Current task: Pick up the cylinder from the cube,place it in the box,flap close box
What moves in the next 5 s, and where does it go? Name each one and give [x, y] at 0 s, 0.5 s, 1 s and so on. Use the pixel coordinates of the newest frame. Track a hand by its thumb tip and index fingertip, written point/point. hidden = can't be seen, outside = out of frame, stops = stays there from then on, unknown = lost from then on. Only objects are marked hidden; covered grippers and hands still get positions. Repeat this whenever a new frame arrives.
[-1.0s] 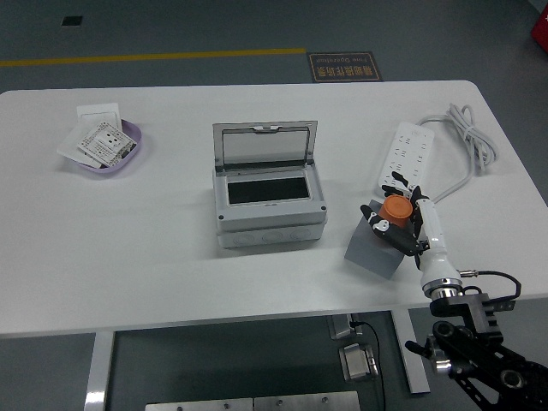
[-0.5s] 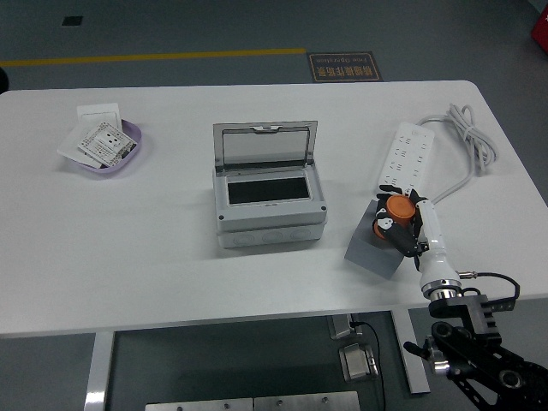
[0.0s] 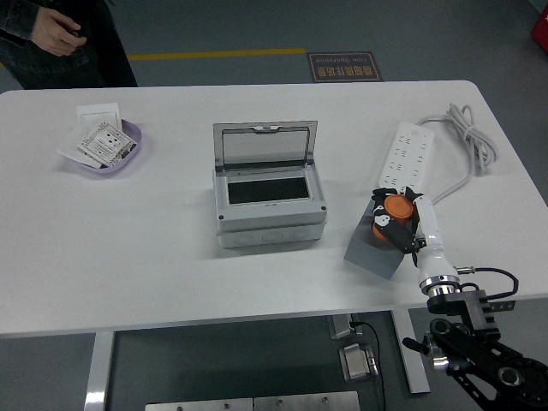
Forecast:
orange cylinder: [392, 217] [387, 194] [331, 175] [283, 171] [265, 179] [266, 179] [265, 185] [266, 196] hidden hidden hidden
white and black robot hand: [378, 209]/[374, 191] [371, 186]/[366, 170] [310, 175]/[303, 159] [259, 177]/[253, 159] [240, 184]/[234, 170] [241, 183]/[232, 169] [227, 182]/[227, 160] [211, 178]/[227, 142] [217, 149]/[236, 115] [230, 117]/[253, 91] [249, 134]/[271, 107]
human hand on the left: [80, 27]/[85, 40] [188, 57]/[191, 68] [239, 108]/[244, 127] [260, 129]/[265, 152] [260, 130]/[269, 153] stops
human hand on the right: outside outside outside outside outside outside [332, 72]/[336, 74] [325, 78]/[332, 80] stops

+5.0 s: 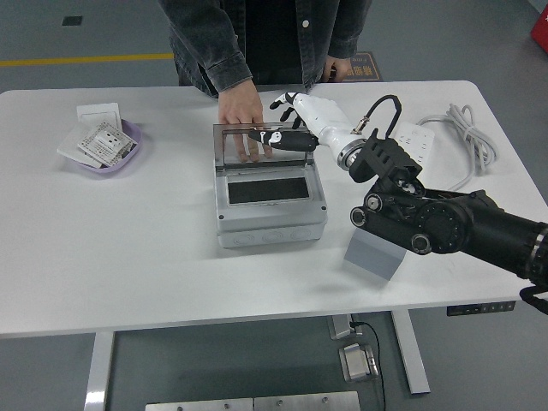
transparent hinged box lid: [265, 146] [266, 158] [265, 171] [265, 190] stops
white and black robot hand: [249, 134]/[271, 107] [247, 157]/[265, 124] [247, 176]/[262, 141] [252, 181]/[266, 151] [283, 137]/[301, 107] [355, 93]/[376, 67] [512, 84]/[517, 76] [546, 106]/[542, 89] [546, 118]/[544, 102] [546, 113]/[543, 94] [546, 111]/[541, 85]
human hand on the left: [259, 130]/[270, 156] [259, 130]/[270, 155] [261, 130]/[270, 157] [259, 128]/[270, 157] [169, 37]/[173, 57] [15, 49]/[29, 73] outside outside outside outside outside
human hand on the right: [325, 80]/[332, 82] [325, 80]/[332, 82] [323, 78]/[329, 80] [294, 52]/[295, 57] [261, 59]/[267, 57] outside outside outside outside outside outside

